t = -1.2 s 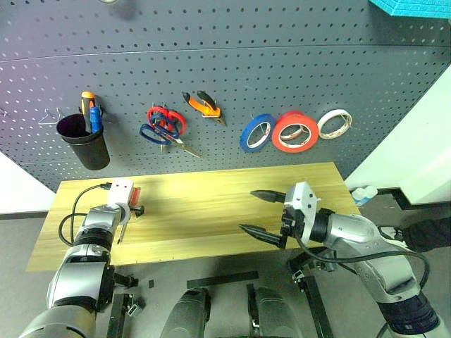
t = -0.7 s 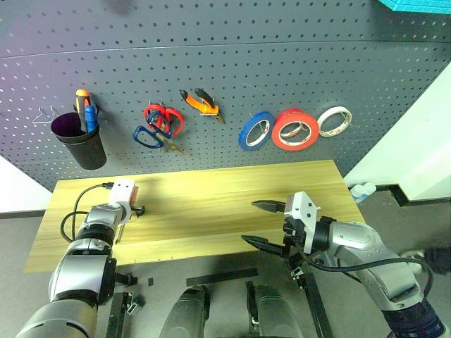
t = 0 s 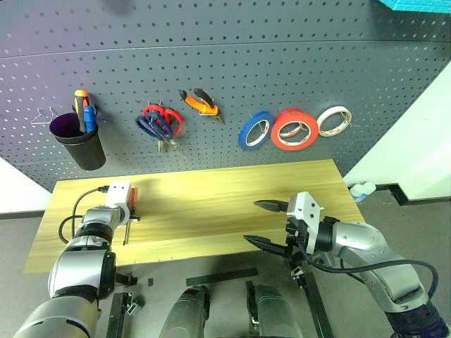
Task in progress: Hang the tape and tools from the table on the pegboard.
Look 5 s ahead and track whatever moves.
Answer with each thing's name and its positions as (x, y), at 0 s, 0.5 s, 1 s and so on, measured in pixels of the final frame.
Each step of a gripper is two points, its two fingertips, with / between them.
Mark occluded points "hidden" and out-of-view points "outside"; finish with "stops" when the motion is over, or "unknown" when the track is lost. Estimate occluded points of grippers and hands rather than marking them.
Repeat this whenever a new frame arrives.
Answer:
red-handled screwdriver: (130, 209) (126, 212) (140, 206) (141, 159) (96, 84) (60, 52) (35, 50) (47, 79) (77, 121) (83, 133) (84, 134)
left gripper: (124, 219)/(131, 219) (122, 215)/(129, 215) (136, 205)/(145, 207) (137, 159)/(147, 164) (94, 86)/(107, 88) (55, 54)/(72, 55) (27, 49)/(46, 50) (35, 72)/(54, 74) (41, 78)/(71, 84) (56, 87)/(95, 96) (103, 135)/(138, 149)
right gripper: (243, 236)/(254, 203) (243, 232)/(253, 199) (242, 225)/(251, 192) (241, 225)/(249, 190) (238, 210)/(247, 174) (238, 189)/(248, 152) (237, 187)/(248, 150) (237, 187)/(248, 150) (238, 187)/(248, 150) (240, 189)/(251, 153) (248, 195)/(263, 165)

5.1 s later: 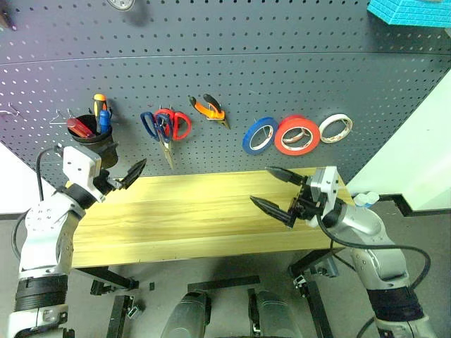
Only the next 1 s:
left gripper: (113, 144)/(147, 159) (123, 178)/(149, 194) (132, 196)/(154, 214)
right gripper: (250, 196)/(266, 168) (268, 217)/(285, 192) (283, 223)/(304, 201)

